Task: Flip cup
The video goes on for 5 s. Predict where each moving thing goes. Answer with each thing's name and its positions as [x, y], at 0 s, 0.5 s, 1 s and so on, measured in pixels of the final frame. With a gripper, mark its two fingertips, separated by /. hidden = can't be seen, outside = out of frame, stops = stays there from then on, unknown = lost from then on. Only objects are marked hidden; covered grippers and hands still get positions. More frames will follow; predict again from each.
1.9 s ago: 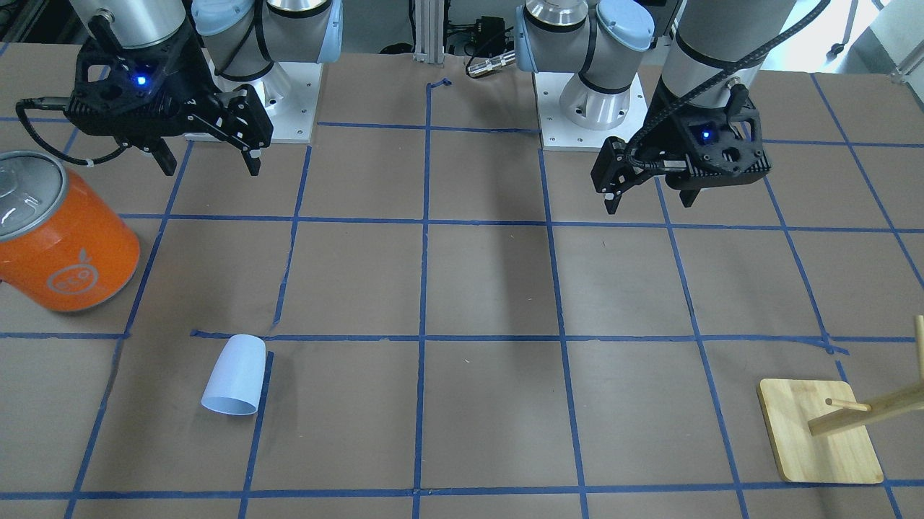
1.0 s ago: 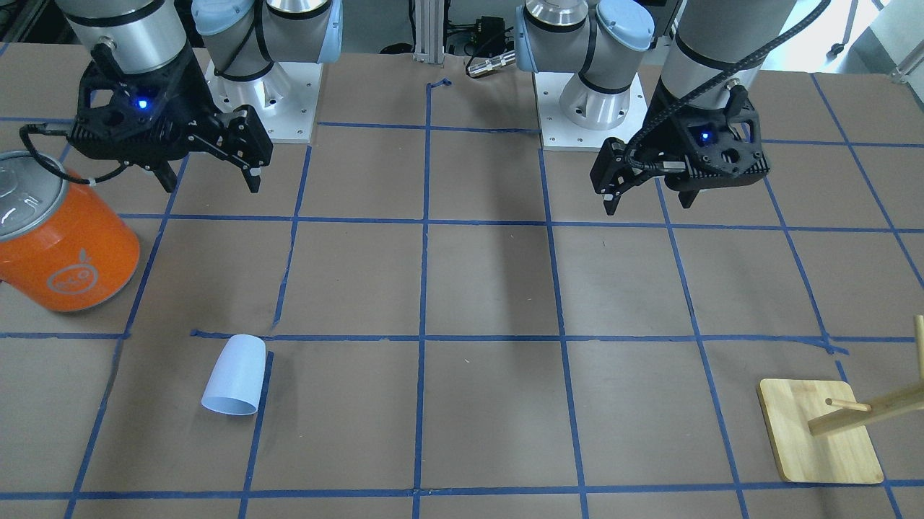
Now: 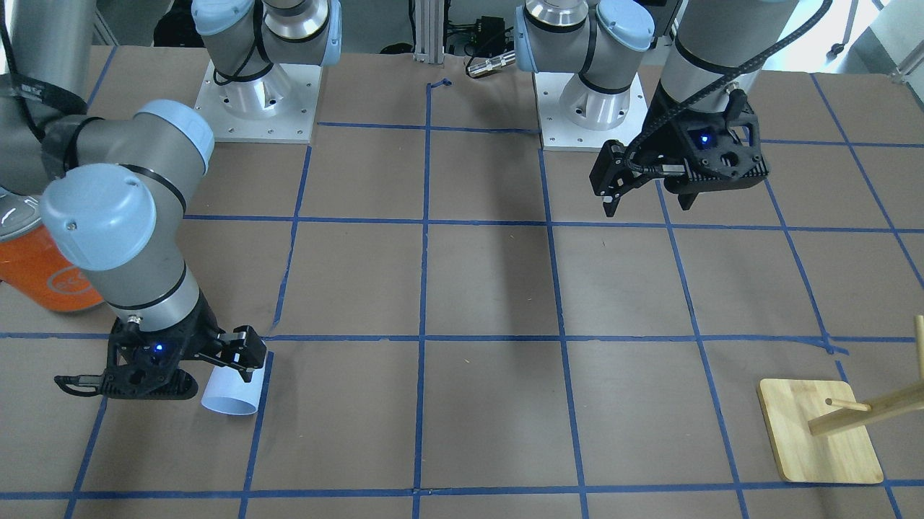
light blue cup: [235, 375] [235, 375] [235, 375] [235, 375] [235, 375] [236, 375] [241, 375] [307, 361] [376, 346] [401, 343] [426, 339]
robot's left gripper: [679, 206]/[611, 213] [679, 206]/[611, 213] [679, 206]/[611, 213] [680, 206]/[611, 213] [682, 205]/[614, 213] [691, 204]/[623, 213] stops
robot's right gripper: [248, 374]/[180, 374] [260, 392]/[198, 391] [264, 390]/[206, 385] [266, 391]/[208, 385] [267, 394]/[211, 388] [266, 395]/[209, 392] [263, 399]/[214, 398] [328, 380]/[276, 387] [436, 332]/[391, 353] [460, 310]/[438, 347] [473, 312]/[470, 352]

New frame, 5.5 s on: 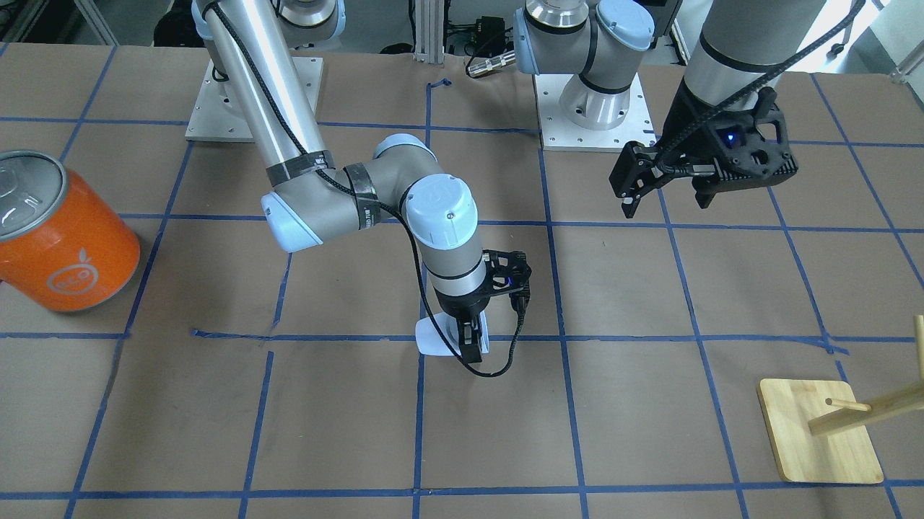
robot's left gripper: [696, 204]/[629, 214] [696, 205]/[629, 214] [696, 205]/[629, 214] [696, 205]/[629, 214] [696, 206]/[629, 215] [688, 219]/[622, 228] [635, 276]/[576, 279] [579, 328]/[526, 327] [524, 335]/[474, 331] [508, 337]/[460, 333] [488, 333]/[441, 329]
robot's right gripper: [474, 314]/[476, 353] [471, 317]/[474, 357] [470, 316]/[472, 360] [468, 315]/[468, 363] [451, 301]/[434, 351] [401, 276]/[354, 323] [308, 227]/[235, 254] [255, 186]/[176, 194] [252, 142]/[175, 149] [245, 144]/[165, 152] [245, 166]/[165, 177]

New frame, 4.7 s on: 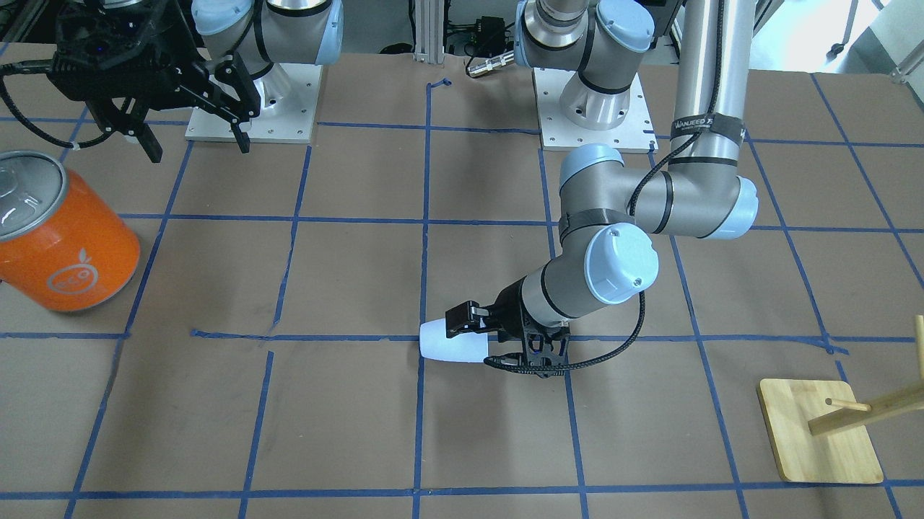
light blue cup: [455, 339] [455, 339] [456, 340] [466, 344] [486, 350] [526, 358] [569, 376] [613, 394] [655, 411] stops
robot's left gripper: [499, 336]/[452, 332] [485, 333]/[440, 329] [473, 339]/[444, 338] [464, 344]/[454, 346] [469, 350]/[466, 350] [509, 361]/[506, 362] [594, 398]/[590, 398] [633, 406]/[629, 406] [637, 412]/[634, 411] stops
robot's right gripper: [244, 150]/[164, 159] [246, 179]/[166, 190] [244, 203]/[164, 214] [243, 207]/[163, 218] stops

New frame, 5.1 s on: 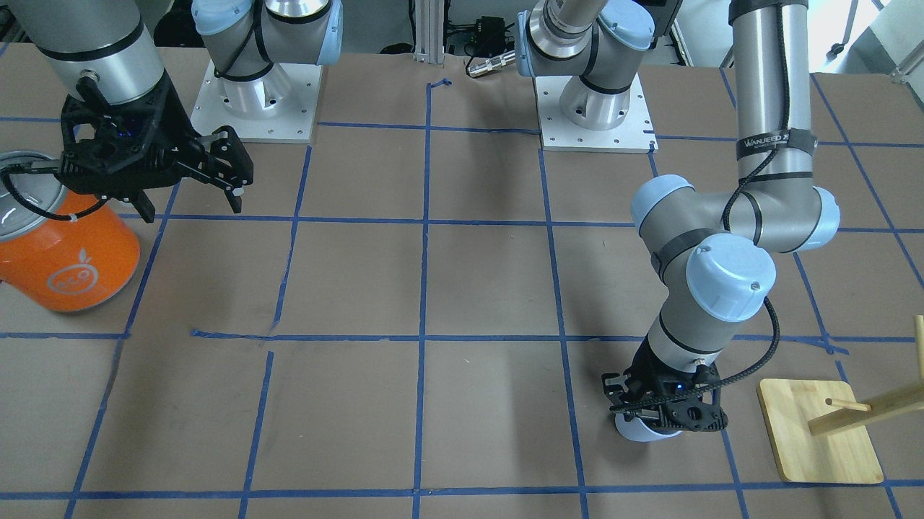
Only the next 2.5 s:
robot's left gripper: [634, 415]/[629, 415] [657, 399]/[615, 399] [693, 339]/[628, 340] [699, 264]/[629, 263] [691, 217]/[623, 219] [672, 208]/[605, 210]

